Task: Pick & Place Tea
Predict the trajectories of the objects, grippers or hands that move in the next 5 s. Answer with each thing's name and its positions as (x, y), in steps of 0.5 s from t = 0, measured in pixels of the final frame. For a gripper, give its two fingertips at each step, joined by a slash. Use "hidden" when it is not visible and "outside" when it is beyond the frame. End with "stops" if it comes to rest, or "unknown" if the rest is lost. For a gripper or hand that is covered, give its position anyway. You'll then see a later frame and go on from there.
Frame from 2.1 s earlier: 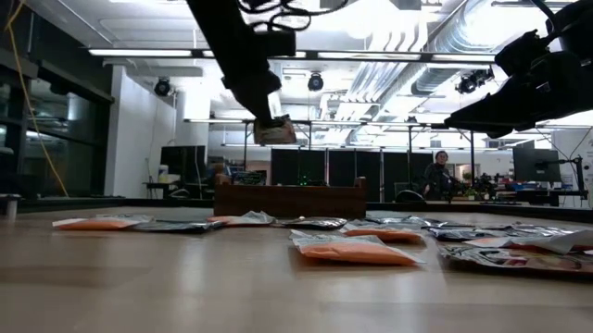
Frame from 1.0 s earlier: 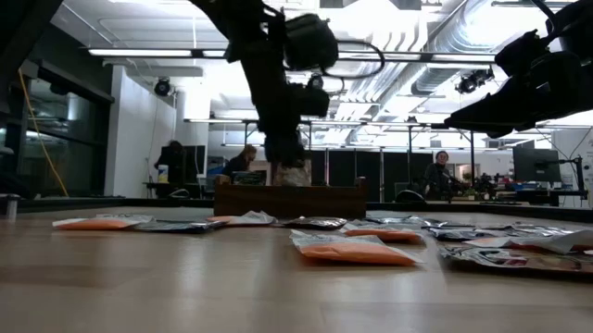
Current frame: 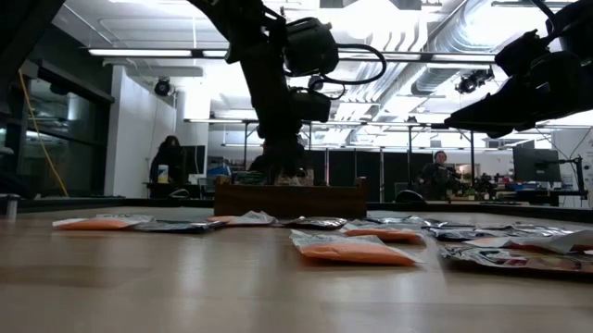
brown foil tea packet: (310, 223) (310, 223) (310, 223) (310, 223) (310, 223) (310, 223) (310, 223) (312, 222) (312, 221) (306, 219) (283, 212)
orange and white tea packet: (241, 219) (241, 219) (241, 219) (241, 219) (241, 219) (241, 219) (241, 219) (241, 219) (241, 219) (236, 219) (211, 217)
robot's left gripper: (292, 172)/(292, 172) (288, 164)/(290, 172) (302, 156)/(302, 163) (301, 176)/(296, 182) (301, 189)/(294, 196) (297, 210)/(290, 220) (305, 219)/(298, 230) (313, 222)/(307, 234) (313, 242)/(309, 254) (305, 264)/(305, 264) (298, 203)/(298, 203)

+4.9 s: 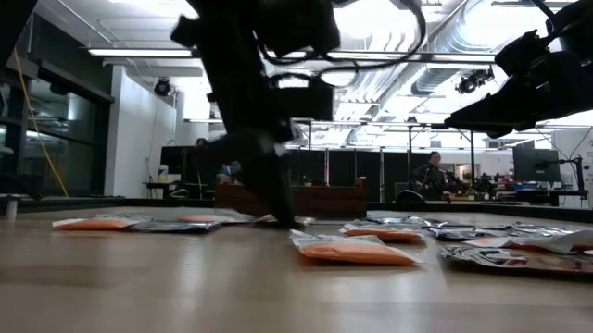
brown foil tea packet: (283, 220) (286, 185) (301, 166) (309, 158) (314, 148) (320, 137) (325, 135) (328, 137) (328, 139) (326, 141) (319, 141)
orange and white tea packet: (215, 217) (201, 217) stops
robot's left gripper: (290, 223)/(290, 223) (302, 149)/(302, 149) (319, 128)/(319, 128) (319, 128)/(319, 128) (324, 123)/(324, 123) (330, 111)/(330, 111) (337, 112)/(337, 112) (338, 113)/(338, 113) (337, 115)/(337, 115) (334, 118)/(334, 118) (327, 118)/(327, 118)
robot's right gripper: (453, 117)/(446, 122) (453, 117)/(446, 122) (453, 132)/(447, 132) (450, 135)/(447, 134) (450, 130)/(447, 135) (441, 82)/(440, 101) (436, 109)/(440, 127) (426, 135)/(434, 156) (378, 120)/(377, 129) (358, 155)/(359, 152) (359, 158)/(371, 168)

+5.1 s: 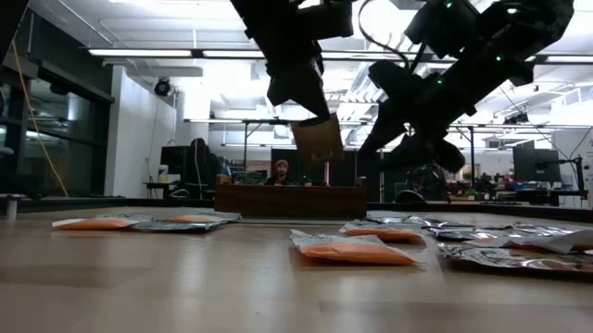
brown foil tea packet: (318, 141) (319, 139) (323, 135) (328, 131) (332, 129) (340, 137) (349, 144) (368, 144) (390, 135) (390, 133) (389, 130)
robot's left gripper: (327, 118)/(327, 118) (328, 117)/(328, 117) (334, 112)/(334, 112) (338, 109)/(338, 109) (341, 107)/(341, 107) (343, 114)/(343, 114) (296, 139)/(301, 138) (309, 118)/(307, 107) (330, 122)/(329, 112) (350, 133)/(351, 122) (365, 137)/(367, 125)
robot's right gripper: (357, 158)/(371, 172) (339, 136)/(351, 155) (339, 136)/(351, 156) (335, 128)/(345, 148) (339, 136)/(342, 141) (342, 142)/(343, 143) (344, 146)/(344, 146) (360, 142)/(360, 142) (369, 120)/(369, 120) (367, 113)/(367, 113) (365, 111)/(365, 111)

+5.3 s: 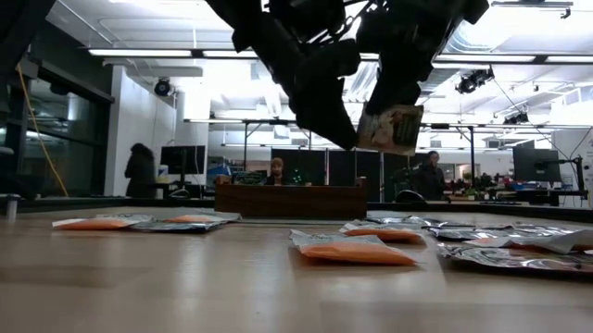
brown foil tea packet: (389, 129) (384, 127) (379, 126) (368, 123) (352, 49) hidden hidden hidden hidden (338, 5) (332, 24)
robot's left gripper: (350, 151)/(356, 145) (364, 138)/(368, 130) (363, 135)/(363, 134) (351, 141)/(351, 141) (342, 59)/(342, 59) (334, 0)/(334, 0) outside outside outside (332, 1)/outside (279, 23)/(279, 10)
robot's right gripper: (366, 111)/(366, 111) (362, 108)/(362, 108) (357, 109)/(358, 109) (385, 83)/(386, 96) (375, 34)/(380, 49) outside/(371, 17) outside/(349, 4) outside outside outside (346, 24)/(346, 24)

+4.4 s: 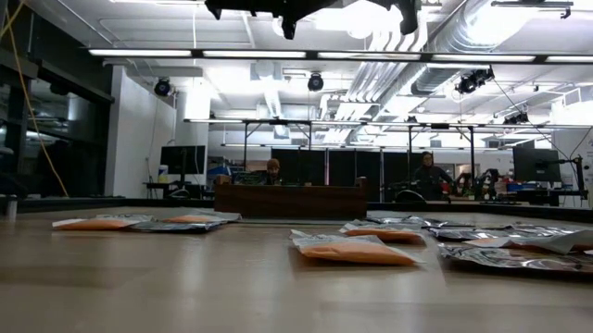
brown foil tea packet: (339, 0) (335, 17) (321, 45) (309, 91) (297, 138) (292, 165) (291, 173) (291, 181) (291, 188) stops
robot's left gripper: outside (295, 24)/(295, 11) (253, 25)/(250, 11) (233, 54)/(228, 38) (217, 76)/(211, 57) (218, 76)/(211, 57) (218, 77)/(212, 59) (218, 78)/(213, 60) stops
robot's right gripper: outside (347, 12)/(347, 12) (333, 40)/(333, 40) (294, 97)/(294, 97) (299, 141)/(299, 141) (298, 156)/(298, 156) (298, 175)/(298, 175) (299, 176)/(299, 176) (295, 174)/(299, 175) (279, 153)/(288, 156) (294, 143)/(306, 150)

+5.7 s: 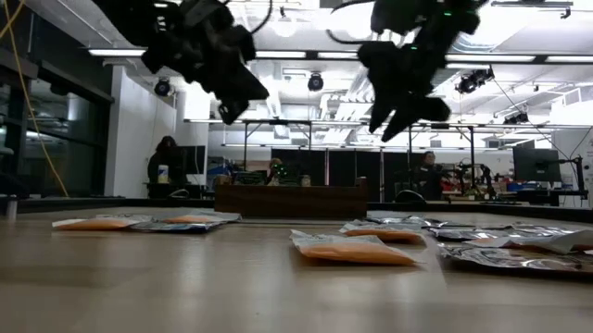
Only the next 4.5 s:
robot's left gripper: (269, 95)/(268, 93) (335, 125)/(335, 125) (371, 181)/(371, 181) (384, 182)/(384, 182) (381, 224)/(381, 224) (378, 232)/(378, 232) (376, 234)/(376, 234) (375, 236)/(375, 236) (366, 221)/(369, 219) (354, 115)/(357, 109)
robot's right gripper: (370, 133)/(381, 142) (397, 159)/(408, 167) (422, 185)/(435, 193) (420, 187)/(434, 197) (424, 187)/(440, 197) (422, 184)/(440, 197) (404, 200)/(422, 215) (409, 208)/(410, 210) (410, 209)/(410, 209) (404, 198)/(404, 198)

